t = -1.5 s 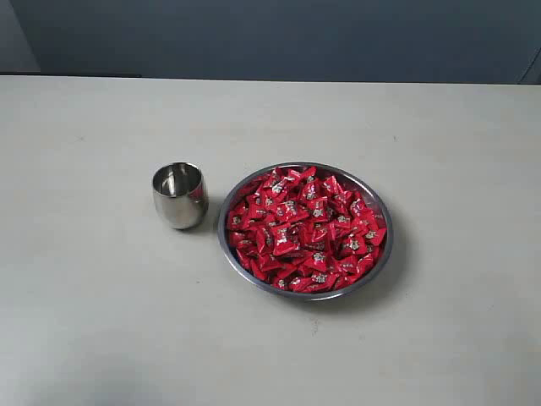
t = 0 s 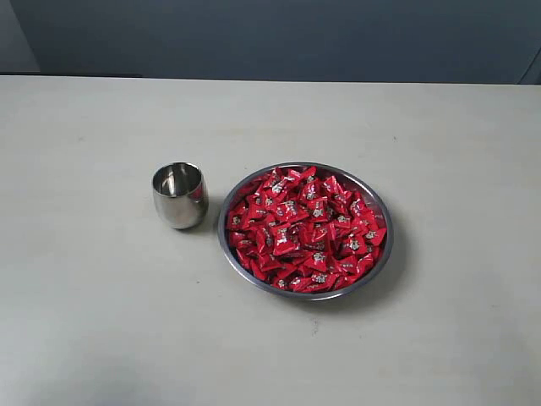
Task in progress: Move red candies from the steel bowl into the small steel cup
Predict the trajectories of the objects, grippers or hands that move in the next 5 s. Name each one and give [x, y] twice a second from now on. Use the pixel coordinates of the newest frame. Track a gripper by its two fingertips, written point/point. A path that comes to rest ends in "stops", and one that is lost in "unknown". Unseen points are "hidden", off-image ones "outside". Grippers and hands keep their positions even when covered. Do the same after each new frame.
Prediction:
red wrapped candy: [286, 239] [286, 239] [286, 239] [286, 239] [286, 239] [286, 239] [286, 239] [286, 239] [285, 242] [285, 245] [275, 219]
robot's right gripper: outside outside outside [538, 79]/[538, 79] [393, 154]/[393, 154] [318, 224]/[318, 224] [282, 198]/[282, 198] [276, 231]/[292, 222] [265, 241]/[284, 235] [265, 248]/[284, 243] [276, 244]/[281, 243]

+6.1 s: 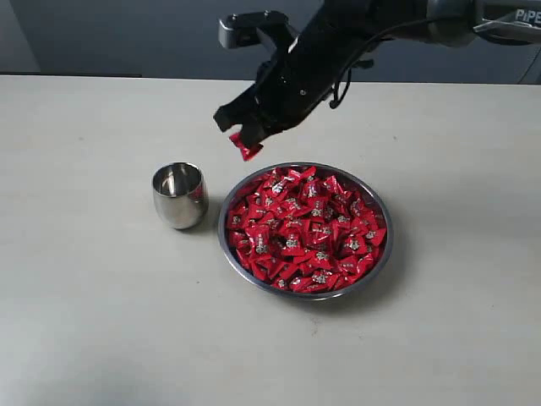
red wrapped candy: [246, 146] [169, 162] [176, 168] hidden hidden [175, 179] stops
robot's right gripper: [245, 147]/[246, 146] [155, 162]/[156, 161] [169, 166]/[170, 166] [158, 178]/[181, 163] [183, 136]/[183, 135] [288, 170]/[288, 170] [264, 229]/[281, 224] [250, 234]/[282, 227] [232, 246]/[264, 238] [237, 239]/[268, 230] [238, 253]/[269, 244]

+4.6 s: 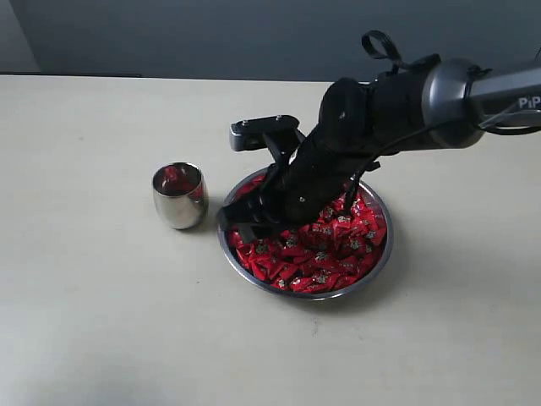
red wrapped candy: [259, 239] [259, 244] hidden hidden [257, 156] [201, 155] [173, 180] [175, 183] stops
robot's right gripper: [238, 240]/[270, 231] [240, 252]/[267, 244] [249, 252]/[263, 248] [258, 217]/[272, 211] [246, 115]/[261, 110] [169, 153]/[183, 147] [162, 182]/[176, 176] [159, 181]/[182, 169] [218, 105]/[218, 105] [302, 155]/[302, 155] [325, 169]/[326, 169]

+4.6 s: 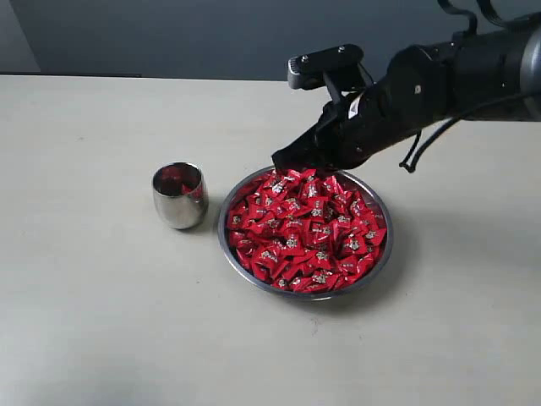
red wrapped candy: [293, 207] [293, 207] [293, 207] [293, 207] [293, 207] [293, 207] [297, 207] [298, 196] [277, 144] [190, 132] [186, 157]
robot's right gripper: [308, 161]/[308, 161] [324, 170]/[325, 170] [300, 175]/[301, 175] [285, 202]/[285, 202] [270, 205]/[296, 190] [270, 209]/[294, 195] [274, 218]/[297, 204] [288, 201]/[297, 196] [261, 139]/[271, 135] [164, 128]/[175, 124] [158, 173]/[168, 168]

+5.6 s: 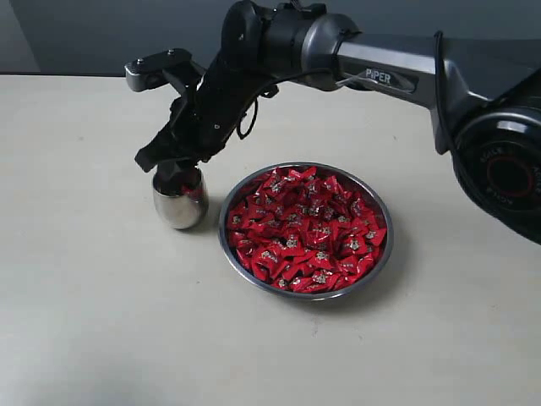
red wrapped candy: [318, 206] [318, 206] [318, 206] [318, 206] [318, 206] [318, 206] [318, 206] [318, 206] [320, 207] [320, 197] [317, 174]
robot's right gripper: [156, 177]/[176, 167] [199, 110]/[200, 110] [258, 112]/[258, 112] [349, 152]/[349, 152] [328, 188]/[328, 188] [335, 186]/[335, 186] [316, 197]/[329, 192] [314, 200]/[328, 195] [315, 203]/[327, 199] [322, 203]/[322, 203] [318, 168]/[318, 168]

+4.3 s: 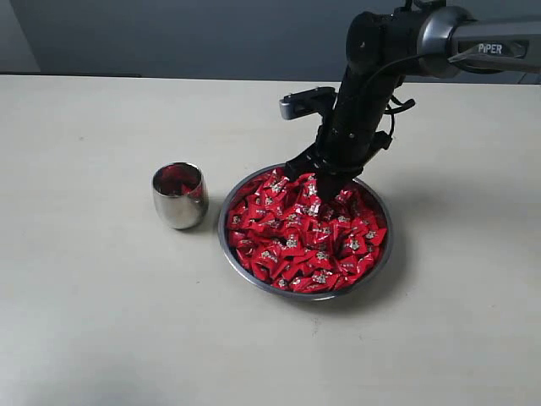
red wrapped candy: [322, 207] [319, 184] [302, 160] [250, 139] [198, 146] [181, 164] [185, 174] [189, 183] stops
robot's right gripper: [321, 201]/[321, 201] [322, 193]/[322, 193] [308, 156]/[308, 156] [247, 123]/[247, 123] [193, 137]/[193, 137] [178, 161]/[178, 161] [174, 162]/[174, 162] [168, 169]/[186, 161] [194, 142]/[195, 142] [245, 105]/[246, 105] [320, 138]/[320, 138]

